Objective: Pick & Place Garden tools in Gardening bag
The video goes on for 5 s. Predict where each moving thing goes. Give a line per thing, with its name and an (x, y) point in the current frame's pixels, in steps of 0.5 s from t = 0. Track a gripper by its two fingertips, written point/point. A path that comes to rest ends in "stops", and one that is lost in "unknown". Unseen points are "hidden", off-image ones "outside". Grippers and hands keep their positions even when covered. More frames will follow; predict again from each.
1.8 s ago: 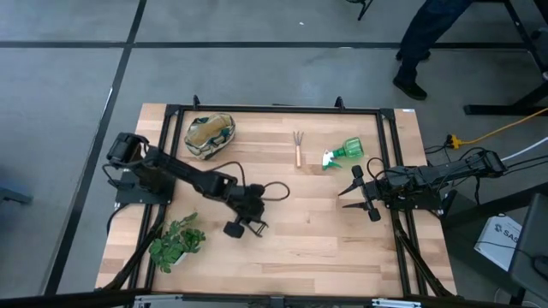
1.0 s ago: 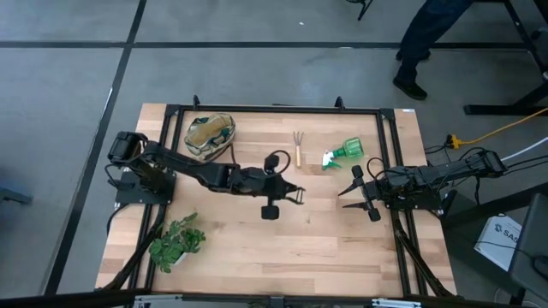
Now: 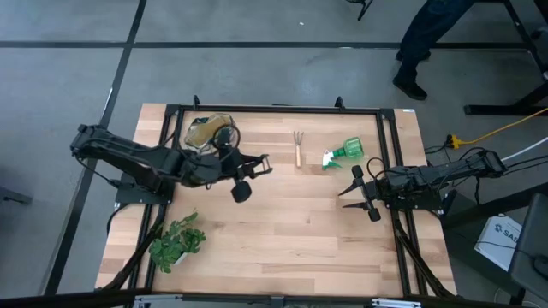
dark pruning shears: (265, 163) (261, 160) (253, 149) (238, 124) (220, 105) (215, 104) (217, 108) (219, 110) (223, 117) (237, 143) (242, 157)
robot's left gripper: (260, 159)/(260, 161) (256, 156)/(256, 158) (247, 152)/(248, 153) (232, 121)/(233, 122) (209, 100)/(211, 101) (209, 105)/(210, 106) (211, 112)/(213, 112) (213, 110)/(214, 111) (213, 110)/(214, 111) (238, 121)/(239, 122) (243, 162)/(244, 163)

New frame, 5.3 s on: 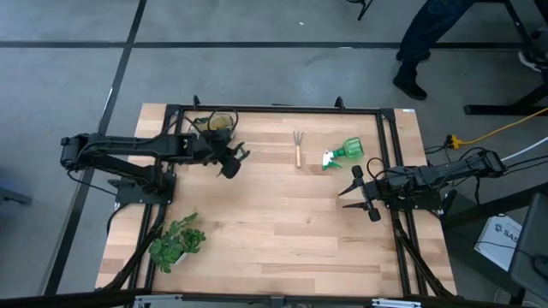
dark pruning shears: (238, 153) (249, 125) (236, 123) (223, 121) (214, 118) (220, 111) (220, 118) (216, 123) (213, 129) hidden hidden
robot's left gripper: (235, 152)/(236, 153) (246, 121)/(247, 122) (225, 106)/(226, 106) (208, 112)/(209, 113) (212, 121)/(214, 122) (216, 108)/(217, 109) (218, 117)/(219, 118) (211, 125)/(212, 126) (207, 134)/(208, 135) (212, 122)/(217, 127) (220, 125)/(225, 130)

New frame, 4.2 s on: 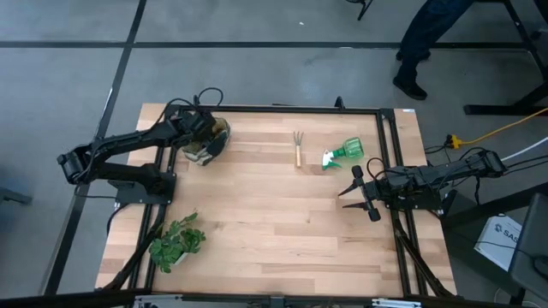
robot's left gripper: (210, 132)/(213, 134) (220, 121)/(225, 126) (221, 132)/(226, 137) (229, 137)/(233, 142) (262, 168)/(264, 174) (269, 189)/(270, 197) (260, 182)/(261, 189) (244, 167)/(246, 174) (239, 166)/(241, 173) stops
robot's right gripper: (342, 207)/(338, 196) (342, 207)/(338, 196) (342, 207)/(338, 196) (342, 207)/(338, 196) (342, 207)/(338, 196) (342, 207)/(338, 196) (350, 197)/(346, 184) (333, 173)/(334, 165) (314, 165)/(319, 160) (300, 158)/(306, 154) (295, 162)/(301, 158)

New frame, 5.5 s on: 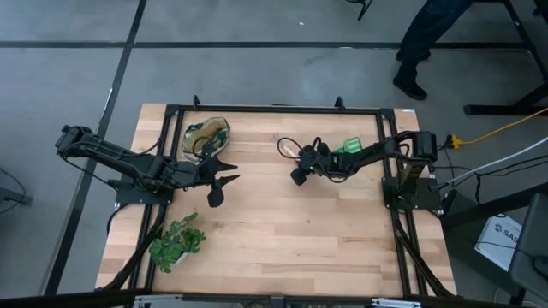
wooden-handled hand rake: (289, 151) (287, 182) (284, 212) (281, 236) (278, 236) (276, 235) (273, 219) (271, 203) (269, 194) stops
robot's left gripper: (238, 168)/(239, 175) (237, 169)/(239, 176) (236, 170)/(238, 178) (236, 171)/(238, 178) (237, 172)/(238, 179) (243, 178)/(244, 185) (253, 186)/(254, 193) (264, 184)/(265, 193) (269, 184)/(269, 193) (274, 191)/(273, 200) (277, 191)/(276, 201)
robot's right gripper: (298, 162)/(301, 160) (297, 181)/(298, 178) (292, 210)/(292, 206) (303, 235)/(302, 232) (304, 240)/(302, 237) (296, 230)/(294, 226) (286, 211)/(284, 207) (284, 197)/(282, 193) (283, 196)/(282, 192) (281, 197)/(280, 193) (279, 196)/(277, 192)

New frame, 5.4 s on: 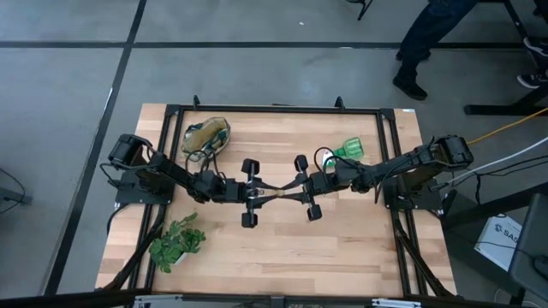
wooden-handled hand rake: (266, 193) (260, 182) (245, 173) (222, 167) (210, 162) (212, 152) (216, 143) (217, 133) (211, 124) (204, 122) (204, 126)
robot's left gripper: (279, 191)/(279, 196) (279, 186)/(280, 191) (260, 168)/(261, 173) (236, 165)/(238, 170) (223, 157)/(226, 161) (221, 146)/(224, 150) (228, 147)/(229, 151) (223, 139)/(225, 143) (213, 130)/(215, 133) (200, 135)/(202, 137) (198, 138)/(201, 140)

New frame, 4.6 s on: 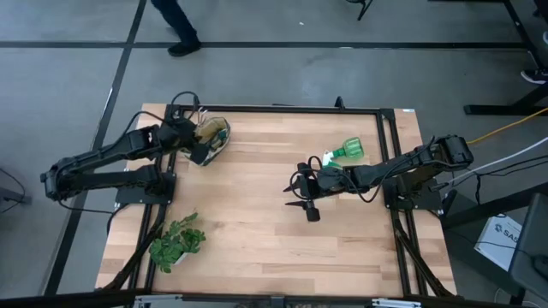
robot's left gripper: (198, 135)/(201, 137) (198, 138)/(201, 140) (201, 143)/(204, 145) (202, 146)/(206, 149) (203, 135)/(208, 139) (216, 133)/(220, 137) (239, 152)/(241, 157) (248, 170)/(249, 176) (251, 178)/(252, 184) stops
robot's right gripper: (286, 204)/(284, 192) (286, 204)/(284, 191) (286, 204)/(284, 192) (286, 204)/(284, 191) (286, 204)/(284, 191) (286, 204)/(284, 191) (287, 198)/(286, 186) (318, 163)/(321, 152) (333, 149)/(337, 139) (337, 154)/(339, 143) (338, 162)/(338, 152)

